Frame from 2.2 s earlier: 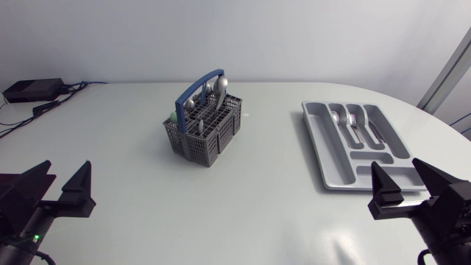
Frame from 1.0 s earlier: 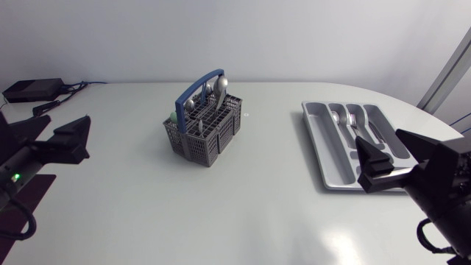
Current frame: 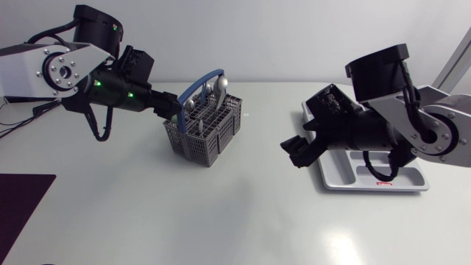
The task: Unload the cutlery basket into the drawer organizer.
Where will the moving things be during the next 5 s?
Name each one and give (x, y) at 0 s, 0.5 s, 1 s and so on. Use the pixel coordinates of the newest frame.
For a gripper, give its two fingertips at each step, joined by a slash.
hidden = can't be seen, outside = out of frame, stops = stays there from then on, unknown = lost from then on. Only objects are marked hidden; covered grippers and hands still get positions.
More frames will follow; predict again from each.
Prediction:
gray cutlery basket with blue handle: (204, 127) (204, 127) (198, 137) (193, 148) (190, 154) (191, 154) (201, 149) (212, 144) stops
silver table knife: (207, 127) (207, 127) (201, 138) (196, 149) (193, 156) (194, 155) (194, 152) (194, 146) stops
robot's left gripper: (162, 108)/(183, 115) (180, 116)/(189, 119) (174, 132)/(178, 134) (139, 140)/(154, 154) (115, 170)/(121, 176) (149, 168)/(151, 171) (161, 158)/(163, 160) (174, 137)/(177, 139) (136, 99)/(149, 113) (141, 111)/(149, 138) (165, 130)/(166, 163)
robot's right gripper: (280, 149)/(304, 129) (276, 153)/(298, 134) (273, 150)/(296, 131) (266, 153)/(288, 134) (249, 135)/(262, 127) (235, 128)/(236, 127) (240, 134)/(240, 134) (253, 154)/(253, 154) (260, 144)/(276, 135) (245, 156)/(265, 134) (229, 179)/(246, 152)

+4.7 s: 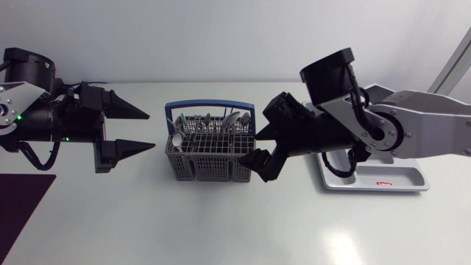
gray cutlery basket with blue handle: (210, 144) (210, 144) (210, 144) (210, 144) (210, 144) (210, 144) (208, 143) (201, 142) stops
silver table knife: (193, 146) (193, 146) (193, 146) (193, 146) (193, 146) (193, 146) (191, 145) (185, 144) (181, 144) stops
robot's left gripper: (152, 122)/(156, 152) (172, 134)/(172, 167) (180, 118)/(177, 147) (184, 125)/(179, 147) (185, 128)/(178, 150) (187, 128)/(180, 150) (188, 129)/(180, 150) (188, 122)/(180, 143) (159, 117)/(154, 139) (167, 123)/(163, 144) (172, 130)/(167, 150)
robot's right gripper: (237, 164)/(256, 139) (225, 185)/(242, 157) (221, 186)/(237, 159) (221, 189)/(237, 162) (221, 189)/(237, 162) (221, 189)/(236, 162) (217, 189)/(232, 160) (208, 184)/(223, 155) (208, 165)/(227, 133) (196, 170)/(214, 136) (192, 168)/(210, 136)

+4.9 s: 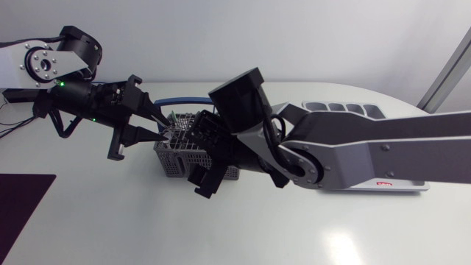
silver table knife: (180, 144) (180, 144) (182, 144) (183, 142) (181, 135) (179, 131) (177, 126) (180, 124) (180, 124) (178, 127) (174, 124)
robot's left gripper: (172, 128)/(168, 148) (174, 135)/(173, 144) (179, 138)/(179, 142) (181, 139)/(181, 140) (181, 132)/(181, 132) (178, 122)/(178, 122) (177, 117)/(177, 117) (183, 117)/(183, 117) (183, 118)/(183, 118) (183, 124)/(183, 124) (177, 117)/(177, 117)
robot's right gripper: (191, 167)/(210, 133) (198, 163)/(206, 148) (199, 163)/(205, 151) (200, 165)/(206, 154) (202, 169)/(208, 158) (204, 172)/(209, 161) (204, 170)/(210, 159) (204, 168)/(210, 157) (205, 167)/(210, 156) (204, 158)/(211, 148) (206, 155)/(212, 145)

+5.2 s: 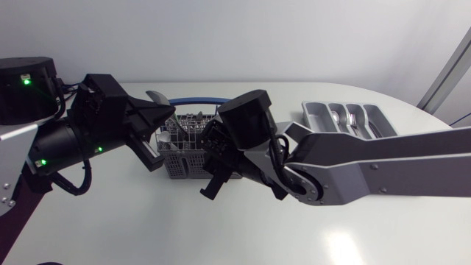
silver table knife: (172, 121) (177, 119) (183, 123) (181, 125) (179, 122) (181, 117) (182, 113) (174, 100) (165, 84) (161, 76) (180, 97)
robot's left gripper: (177, 115)/(177, 115) (182, 112)/(182, 112) (188, 118)/(188, 118) (185, 123)/(185, 123) (181, 118)/(181, 118) (185, 110)/(185, 111) (186, 106)/(186, 106) (178, 90)/(179, 90) (173, 80)/(173, 81) (170, 74)/(170, 74) (192, 96)/(192, 96)
robot's right gripper: (206, 155)/(213, 145) (208, 153)/(215, 143) (207, 145)/(214, 137) (210, 141)/(217, 133) (210, 141)/(217, 133) (210, 141)/(216, 133) (208, 141)/(215, 133) (208, 142)/(215, 134) (210, 147)/(220, 134) (205, 148)/(227, 117) (195, 165)/(215, 129)

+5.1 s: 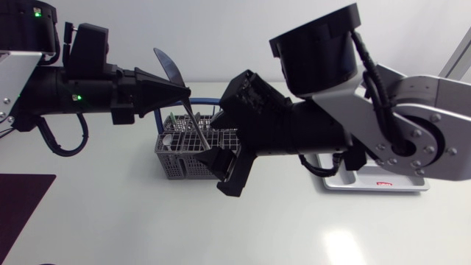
silver table knife: (184, 102) (185, 109) (185, 108) (185, 111) (185, 111) (187, 111) (188, 112) (183, 117) (214, 112) (245, 107) (332, 93)
robot's left gripper: (192, 99)/(192, 99) (193, 105)/(194, 105) (193, 104)/(193, 104) (193, 104)/(193, 104) (194, 104)/(195, 104) (196, 102)/(196, 102) (197, 103)/(197, 103) (197, 100)/(199, 105) (192, 89)/(197, 100) (163, 62)/(171, 72) (158, 74)/(172, 91)
robot's right gripper: (192, 160)/(212, 127) (191, 154)/(200, 138) (194, 153)/(199, 143) (193, 154)/(195, 150) (196, 154)/(205, 139) (187, 166)/(199, 145) (187, 166)/(192, 158) (190, 166)/(191, 164) (200, 166)/(201, 164) (247, 147)/(248, 146) (327, 126)/(328, 125)

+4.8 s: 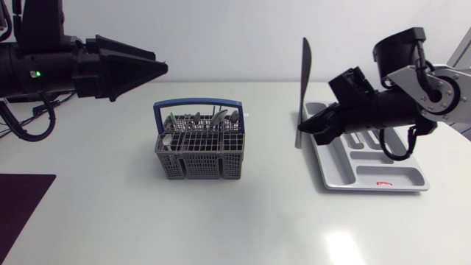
silver table knife: (303, 92) (375, 94) (410, 96) (408, 109) (402, 114) (389, 118) (384, 123) (378, 129) stops
robot's left gripper: (158, 64)/(171, 76) (158, 85)/(173, 104) (158, 93)/(174, 116) (160, 97)/(175, 121) (160, 96)/(176, 122) (158, 98)/(175, 125) (157, 99)/(174, 126) (157, 107)/(173, 135) (157, 132)/(171, 158) (158, 133)/(172, 153) (164, 138)/(172, 149)
robot's right gripper: (297, 129)/(298, 129) (366, 127)/(367, 126) (400, 125)/(401, 125) (400, 137)/(401, 137) (399, 139)/(400, 139) (387, 139)/(388, 139) (388, 144)/(389, 144) (389, 131)/(410, 129) (341, 124)/(367, 113) (304, 127)/(330, 110) (290, 137)/(316, 118)

